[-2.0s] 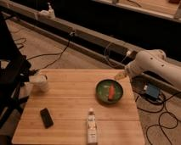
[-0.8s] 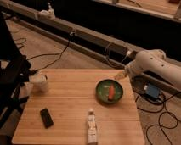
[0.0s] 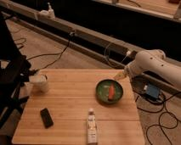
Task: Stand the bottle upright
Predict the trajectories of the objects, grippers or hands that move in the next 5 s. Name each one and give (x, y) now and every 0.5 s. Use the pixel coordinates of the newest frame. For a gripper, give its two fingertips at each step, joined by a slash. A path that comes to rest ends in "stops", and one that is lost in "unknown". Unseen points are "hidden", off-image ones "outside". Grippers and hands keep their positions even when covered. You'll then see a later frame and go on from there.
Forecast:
robot's right gripper: (131, 74)/(116, 80) (128, 77)/(115, 85) (118, 82)/(105, 92) (106, 86)/(94, 98) (105, 90)/(93, 101) (101, 95)/(87, 102) (101, 94)/(85, 97) (101, 96)/(85, 99) (98, 104)/(82, 108) (95, 109)/(80, 114) (92, 112)/(84, 114)

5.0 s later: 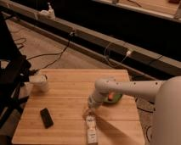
clear plastic bottle with white label: (91, 128) (93, 126) (87, 115) (85, 101) (85, 101) (84, 101) (84, 98) (80, 90) (75, 82) (68, 77) (68, 77)
robot's right gripper: (92, 112)/(84, 114) (89, 111)/(88, 111) (84, 99)/(83, 99) (82, 85)/(81, 85) (82, 85)/(81, 85) (82, 85)/(81, 85) (82, 83)/(81, 84) (78, 75)/(77, 75) (73, 67)/(72, 67) (67, 64)/(66, 64) (67, 64)/(66, 64)

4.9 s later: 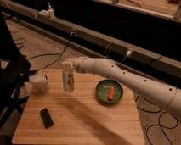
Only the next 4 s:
clear plastic bottle with white label: (68, 77) (68, 77) (67, 77) (66, 76) (67, 77) (70, 79) (73, 80) stops
robot's right gripper: (67, 64)/(66, 64) (65, 65)/(65, 66) (64, 65)/(63, 65) (64, 65)/(64, 65) (66, 66)/(65, 66) (69, 68)/(68, 69) (69, 69)/(69, 70) (72, 67)/(66, 73) (73, 66)/(65, 74)

